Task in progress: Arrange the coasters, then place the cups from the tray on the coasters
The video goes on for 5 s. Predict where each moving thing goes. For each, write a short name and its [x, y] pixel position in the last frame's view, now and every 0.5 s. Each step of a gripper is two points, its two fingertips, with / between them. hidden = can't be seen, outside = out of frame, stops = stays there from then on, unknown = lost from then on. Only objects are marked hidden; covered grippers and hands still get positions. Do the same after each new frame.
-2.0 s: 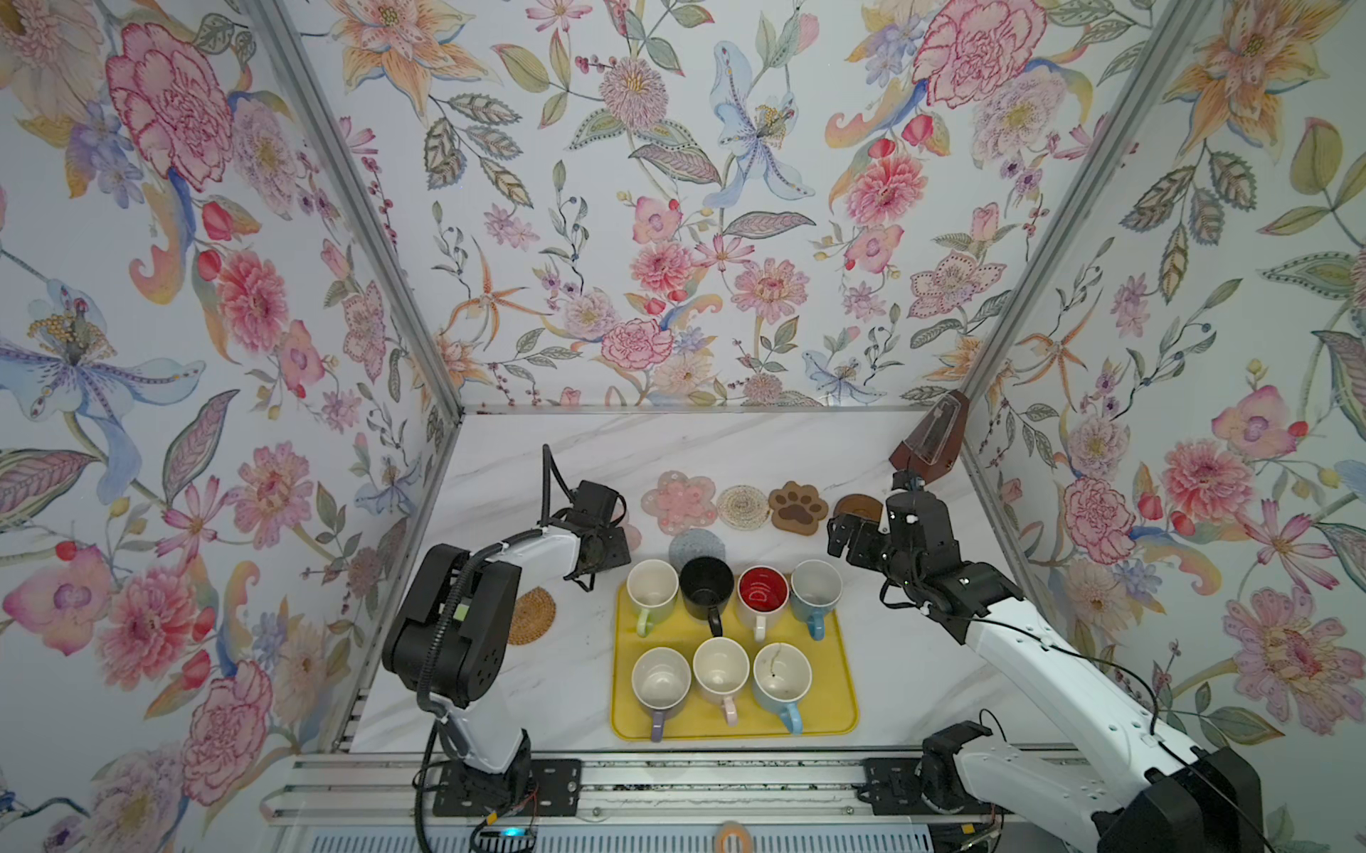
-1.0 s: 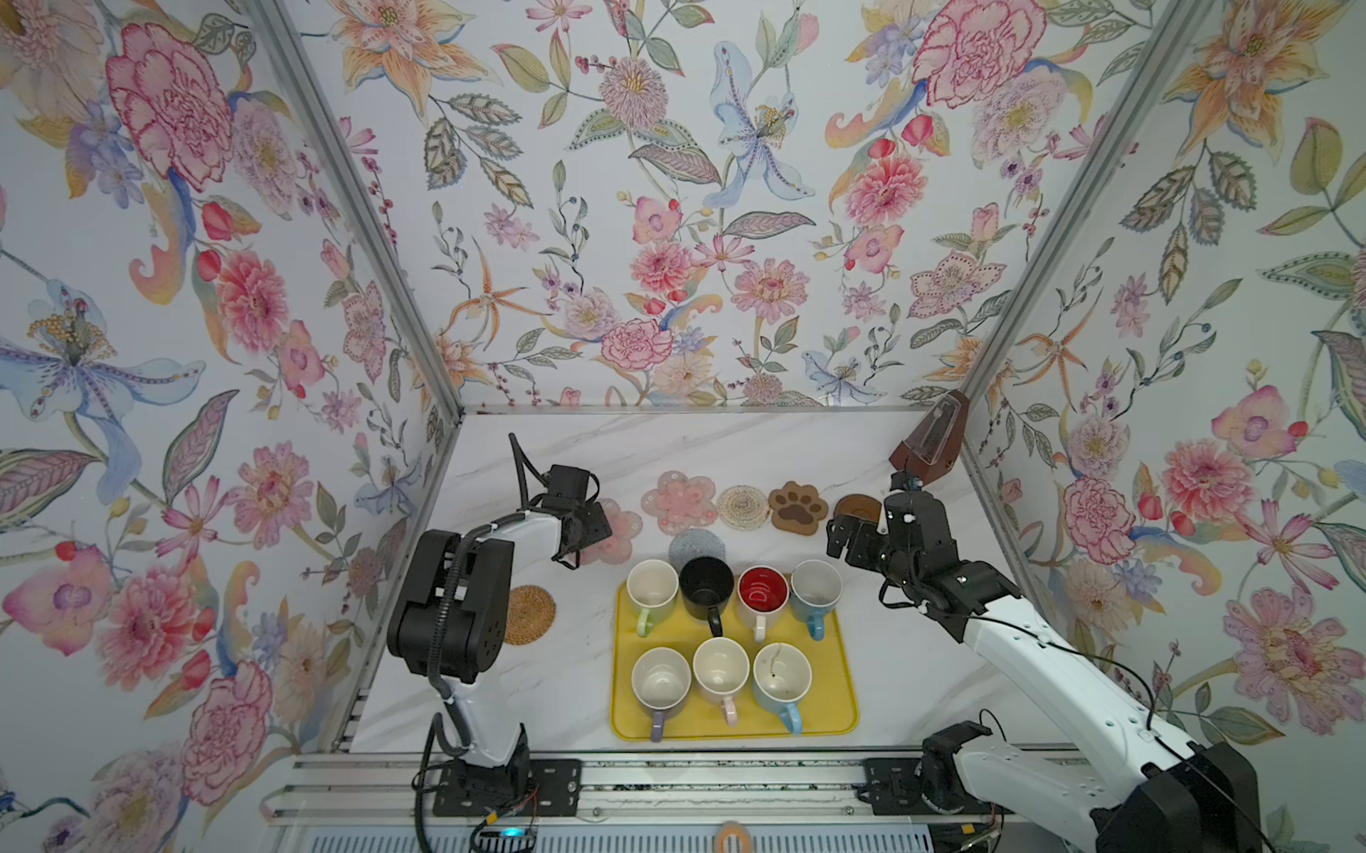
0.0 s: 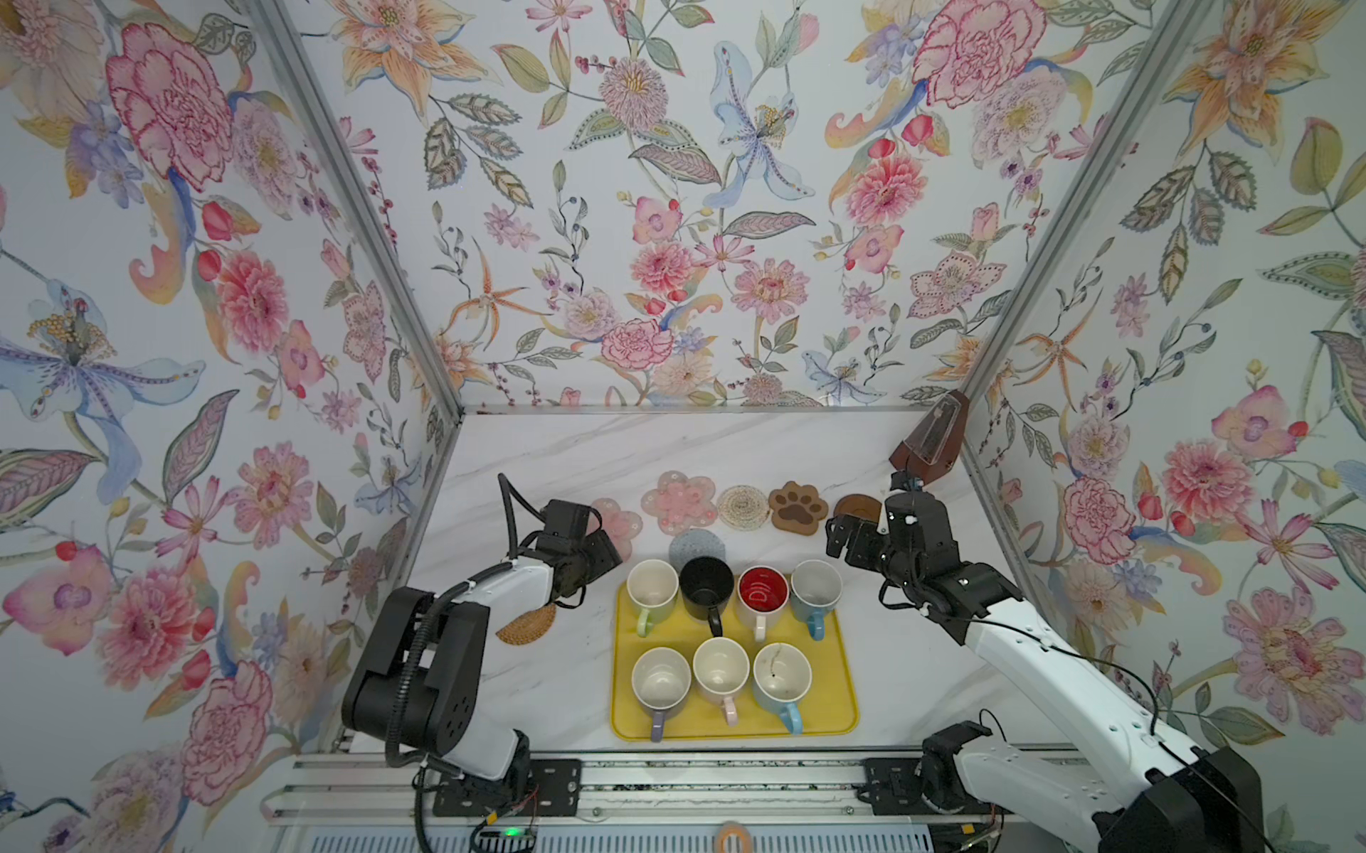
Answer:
left gripper: [600, 574]/[621, 561] [604, 561]/[625, 548] [602, 549]/[624, 534] [600, 535]/[621, 520] [595, 533]/[617, 518] [561, 572]/[583, 556] [527, 610]/[549, 593] [532, 624]/[553, 609] [537, 635]/[558, 622] [544, 632]/[565, 619] [546, 617]/[568, 603]
right gripper: [832, 518]/[828, 554] [834, 520]/[830, 557] [836, 520]/[832, 557] [837, 520]/[832, 557] [837, 520]/[832, 557] [823, 502]/[820, 537] [809, 484]/[807, 518] [798, 481]/[797, 515] [792, 478]/[792, 512] [804, 481]/[804, 515] [811, 482]/[810, 516]

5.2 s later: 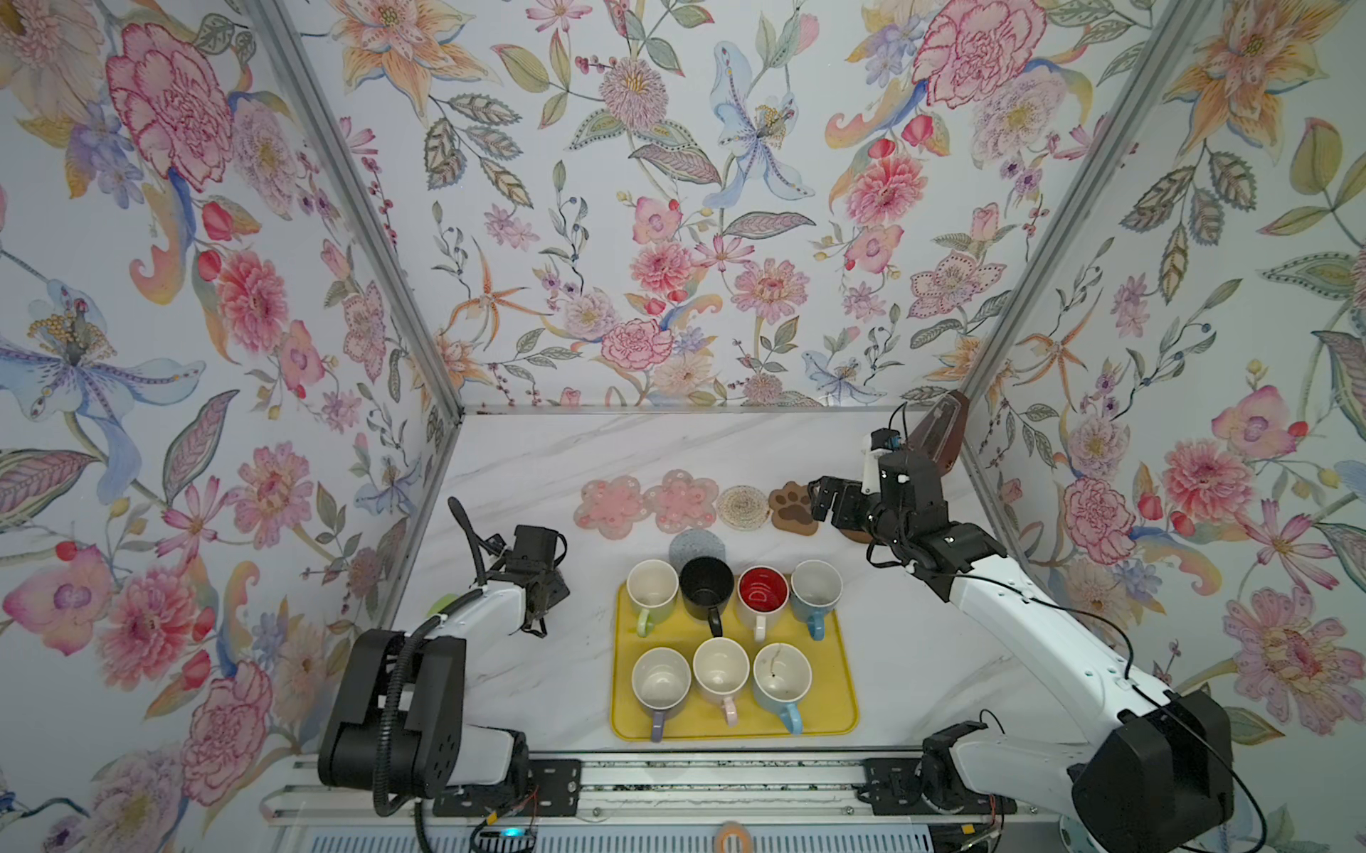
round tan woven coaster: [529, 591] [538, 565] [545, 554] [549, 551] [550, 543] [550, 536] [550, 532] [549, 529] [549, 527] stops
left gripper: [546, 608]/[568, 593] [542, 584]/[563, 569] [545, 566]/[566, 551] [543, 559]/[565, 544] [550, 558]/[571, 543] [557, 557]/[578, 542] [562, 554]/[583, 539] [565, 550]/[587, 536] [569, 547]/[590, 532] [572, 546]/[593, 531] [570, 535]/[591, 520]
right gripper: [813, 482]/[811, 516] [830, 484]/[828, 522] [846, 487]/[843, 526] [852, 491]/[850, 529] [854, 492]/[850, 532] [855, 494]/[851, 534] stops

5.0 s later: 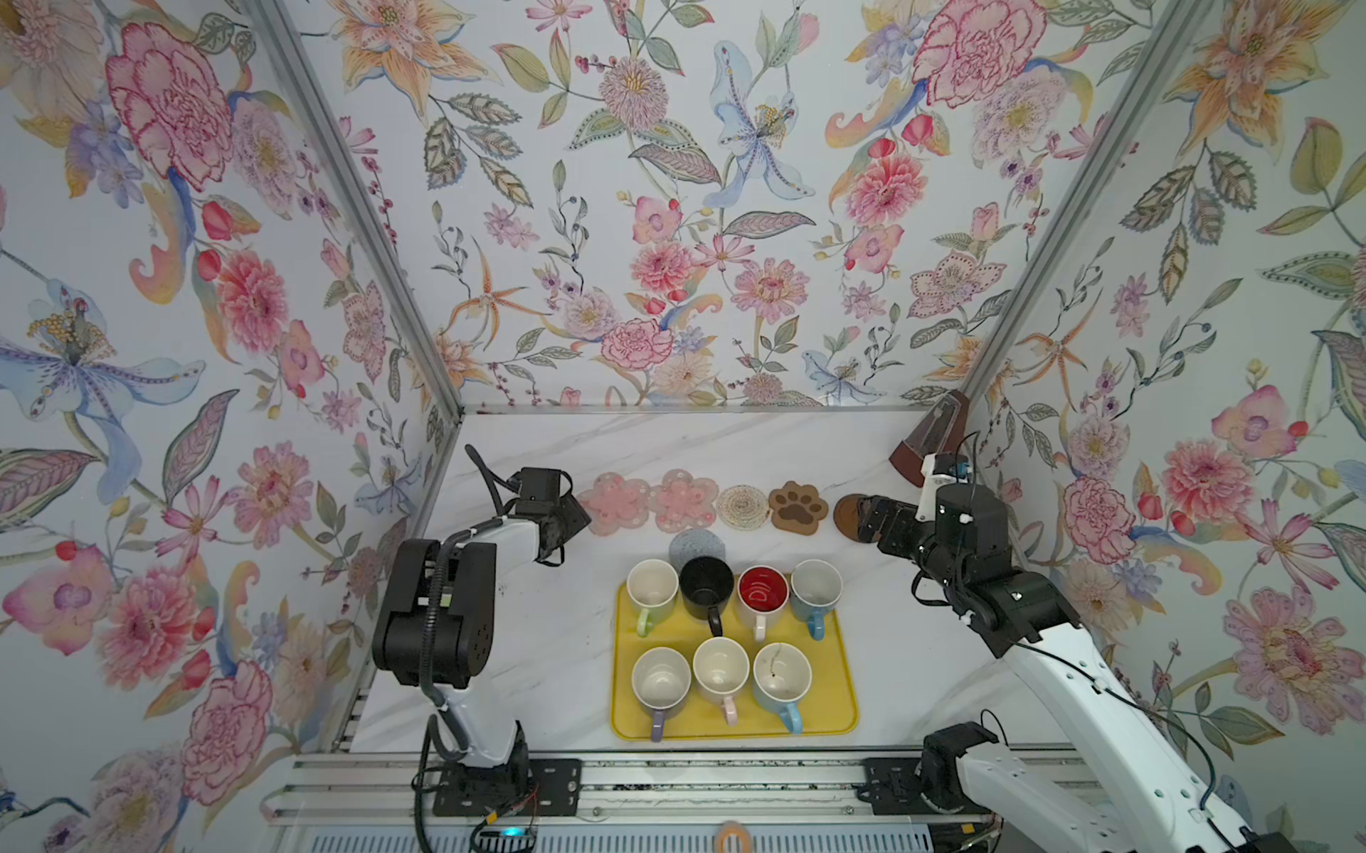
blue mug with white interior: [813, 591] [813, 591] [813, 591] [813, 591] [814, 591] [814, 592] [815, 593] [822, 590] [828, 586] [857, 535] [872, 503]
left gripper: [570, 535]/[591, 520] [568, 531]/[589, 516] [572, 497]/[551, 464] [561, 514]/[541, 476] [556, 524]/[536, 486] [557, 527]/[538, 489] [559, 531]/[540, 493] stops
right gripper: [864, 497]/[860, 537] [864, 499]/[858, 540] [845, 533]/[838, 571] [824, 575]/[820, 614] [817, 603]/[815, 635] [815, 612]/[819, 634] [813, 621]/[824, 633] [817, 621]/[829, 630] [822, 621]/[834, 627] [848, 569]/[860, 572] [861, 532]/[874, 536]

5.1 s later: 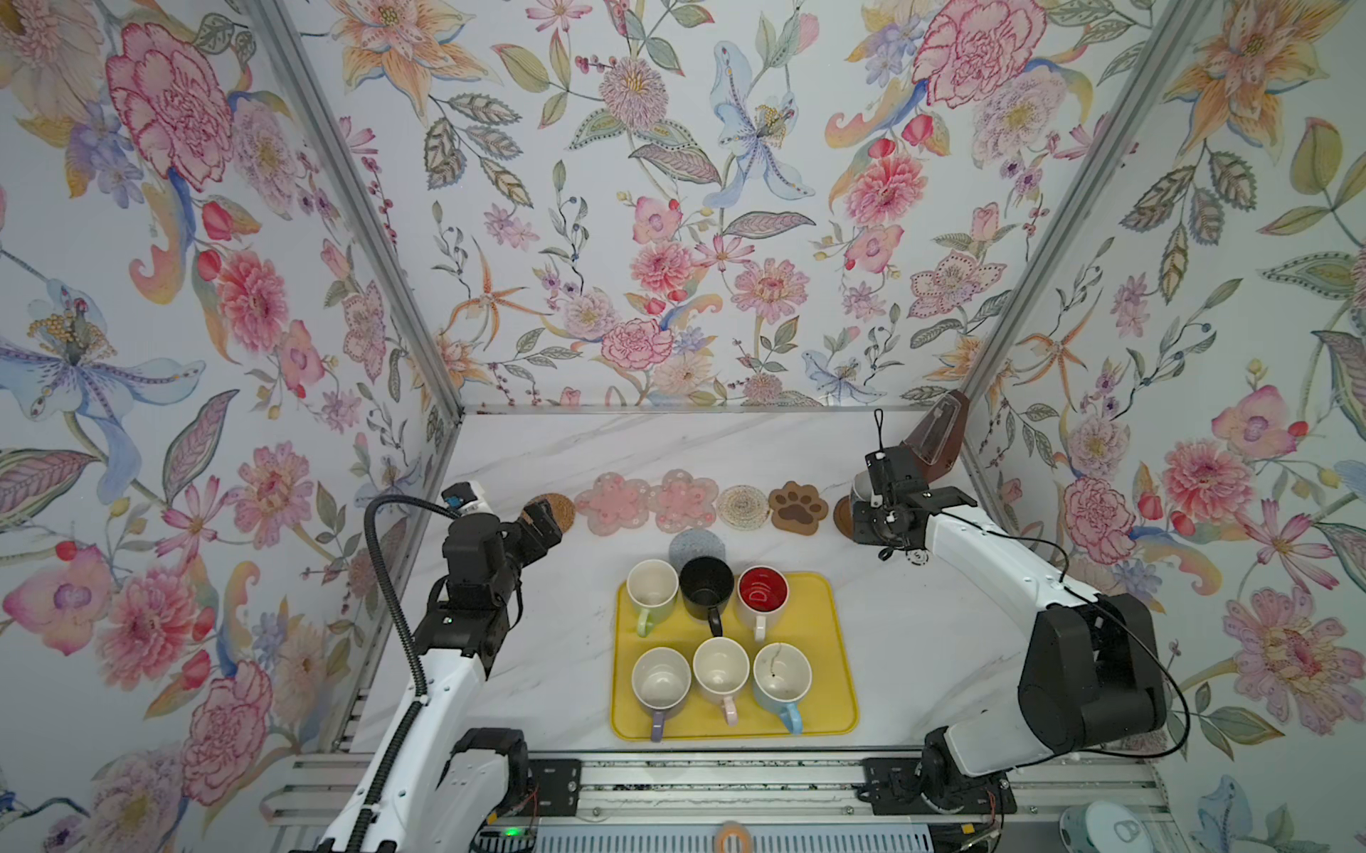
left gripper: [561, 537]/[544, 503] [561, 540]/[544, 503] [561, 540]/[544, 505] [561, 541]/[544, 505] [561, 542]/[544, 506] [561, 542]/[544, 508] [566, 542]/[551, 508] [596, 565]/[590, 526] [621, 631]/[629, 588] [647, 699]/[663, 656] [657, 739]/[672, 707]
right gripper: [862, 527]/[875, 531] [860, 525]/[873, 529] [860, 525]/[873, 529] [859, 525]/[873, 529] [858, 524]/[874, 529] [858, 520]/[877, 531] [879, 518]/[867, 552] [862, 518]/[851, 552] [851, 515]/[838, 549] stops

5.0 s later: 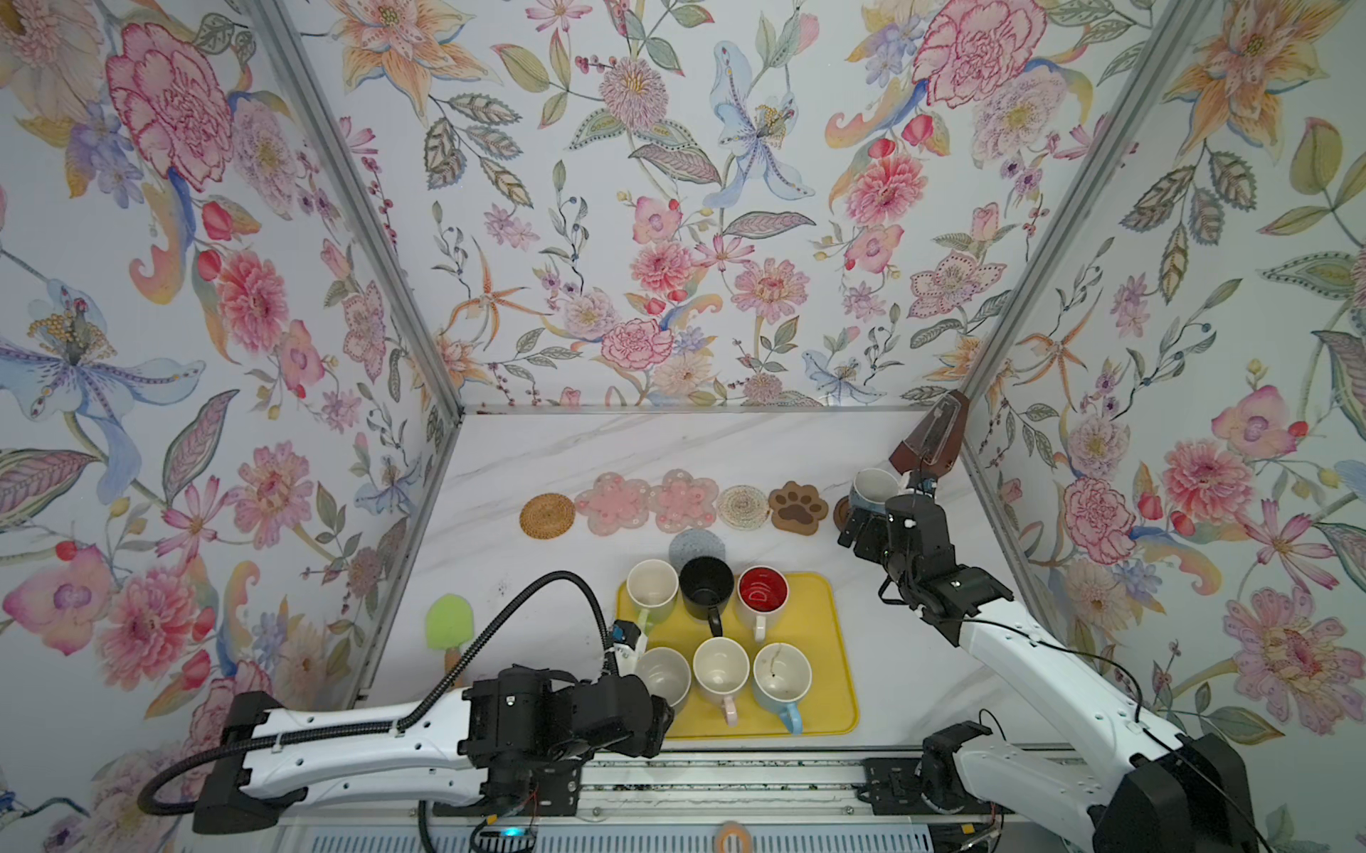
white mug with purple handle: [662, 682] [662, 682] [660, 682] [658, 682] [656, 682] [642, 677] [616, 650] [571, 588] [539, 535] [524, 502] [512, 497]
left gripper: [657, 742]/[672, 710] [657, 738]/[672, 718] [656, 734]/[669, 722] [653, 732]/[666, 723] [651, 731]/[664, 723] [643, 726]/[656, 718] [623, 700]/[635, 691] [584, 632]/[597, 625] [550, 573]/[563, 569] [536, 534]/[549, 530] [527, 527]/[540, 522]
right gripper: [852, 510]/[839, 546] [852, 513]/[839, 548] [852, 514]/[839, 548] [850, 516]/[837, 550] [850, 516]/[837, 550] [850, 516]/[837, 550] [850, 517]/[837, 551] [850, 518]/[837, 552] [850, 519]/[838, 553] [856, 526]/[844, 561] [862, 535]/[852, 572]

